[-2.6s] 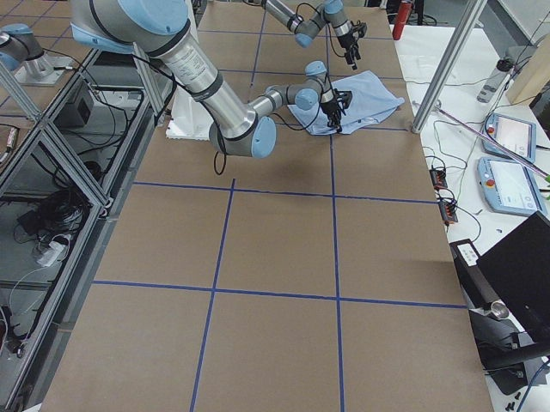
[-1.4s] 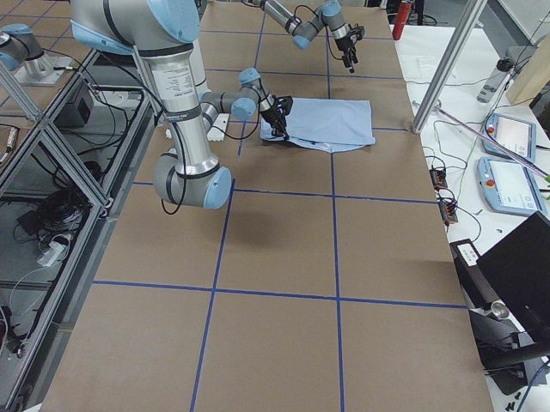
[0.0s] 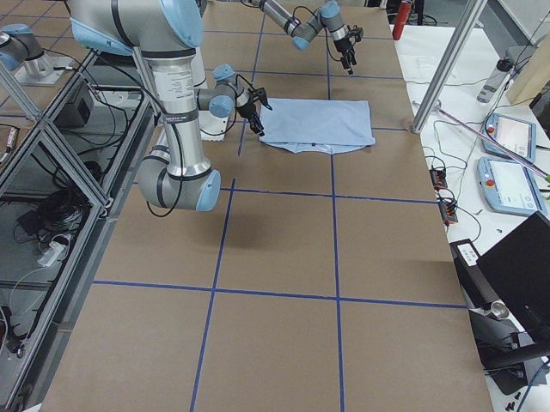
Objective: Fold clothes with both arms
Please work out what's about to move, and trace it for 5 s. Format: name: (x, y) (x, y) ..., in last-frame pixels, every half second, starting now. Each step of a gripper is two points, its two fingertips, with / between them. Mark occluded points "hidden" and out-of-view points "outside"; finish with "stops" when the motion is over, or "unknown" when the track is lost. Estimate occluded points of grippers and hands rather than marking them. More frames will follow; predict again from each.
robot's right gripper: (263, 130)/(264, 136) (264, 132)/(265, 135) (264, 134)/(264, 136) (263, 135)/(263, 135) (265, 136)/(265, 136) (261, 149)/(261, 149) (257, 146)/(257, 152) (268, 133)/(267, 146) (283, 138)/(285, 150) (285, 147)/(287, 158) (291, 151)/(295, 162)

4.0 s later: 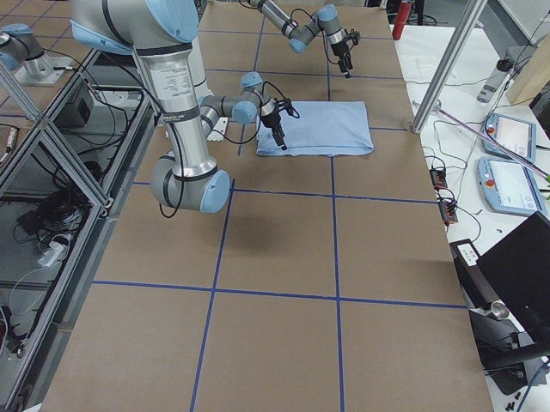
robot's left gripper: (350, 71)/(348, 80) (350, 72)/(348, 80) (350, 72)/(347, 81) (349, 73)/(346, 81) (340, 75)/(339, 81) (301, 82)/(301, 85) (265, 91)/(266, 94) (257, 101)/(260, 103) (258, 103)/(261, 106) stops
robot's right gripper: (283, 138)/(285, 150) (285, 147)/(287, 158) (291, 151)/(294, 162) (295, 156)/(298, 166) (301, 134)/(301, 149) (300, 126)/(295, 145) stops

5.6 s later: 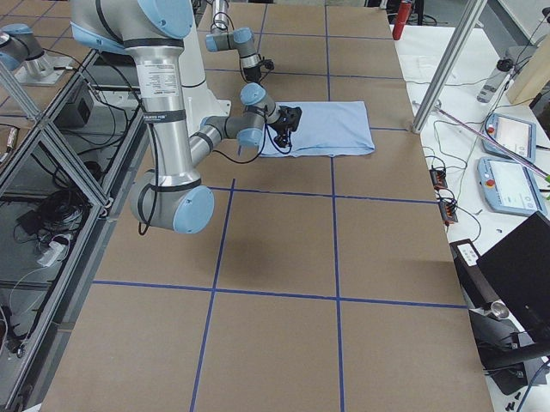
robot's right gripper: (297, 126)/(291, 146) (297, 127)/(291, 146) (295, 127)/(289, 145) (285, 123)/(276, 137) (276, 128)/(266, 139) (269, 131)/(257, 141) (267, 135)/(255, 145) (268, 137)/(257, 146) (271, 137)/(259, 146) (268, 139)/(265, 142) (268, 139)/(267, 139)

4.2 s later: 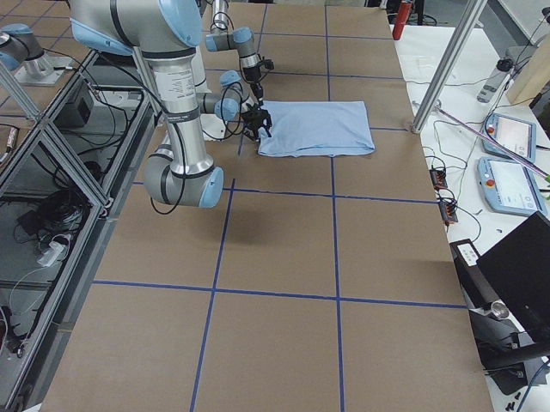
light blue shirt: (315, 129) (313, 127) (312, 125) (308, 123) (294, 122) (281, 121) (285, 122) (288, 124) stops
robot's left gripper: (261, 107)/(261, 107) (261, 107)/(261, 107) (261, 105)/(261, 105) (256, 86)/(256, 86) (249, 63)/(250, 63) (258, 71)/(258, 71) (273, 79)/(273, 79) (284, 84)/(284, 84) (296, 93)/(296, 94) (301, 98)/(301, 99) (303, 96)/(304, 98)
robot's right gripper: (270, 137)/(262, 144) (267, 140)/(266, 140) (269, 137)/(268, 138) (265, 119)/(265, 119) (245, 97)/(244, 97) (253, 101)/(252, 102) (276, 108)/(275, 108) (291, 117)/(291, 118) (297, 125)/(297, 126) (301, 132)/(300, 133) (305, 129)/(301, 134)

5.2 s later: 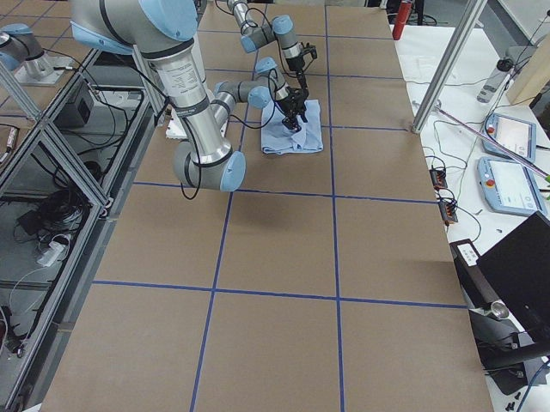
robot's left gripper: (306, 91)/(307, 96) (307, 86)/(308, 94) (307, 86)/(308, 94) (307, 86)/(308, 93) (306, 85)/(307, 92) (305, 87)/(307, 94) (301, 95)/(301, 103) (293, 101)/(293, 110) (303, 99)/(304, 109) (330, 91)/(331, 101) (332, 88)/(334, 96)
robot's right gripper: (305, 124)/(300, 132) (295, 117)/(291, 130) (289, 122)/(289, 133) (296, 124)/(297, 135) (319, 130)/(320, 140) (342, 126)/(343, 137) (345, 121)/(346, 134) stops

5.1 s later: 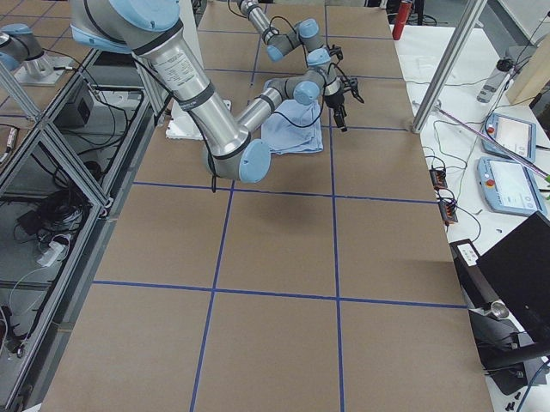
robot's left gripper: (329, 89)/(332, 97) (317, 101)/(319, 104) (316, 100)/(317, 103) (314, 99)/(315, 102) (310, 101)/(312, 104) (310, 103)/(310, 103) (314, 98)/(314, 98) (315, 90)/(316, 94) (314, 83)/(315, 90) stops
robot's right gripper: (345, 118)/(345, 131) (344, 118)/(345, 132) (344, 118)/(344, 132) (344, 119)/(344, 133) (344, 120)/(344, 134) (344, 120)/(344, 134) (344, 121)/(344, 134) (336, 117)/(334, 131) (322, 120)/(319, 131) (316, 128)/(315, 134) (316, 130)/(315, 134)

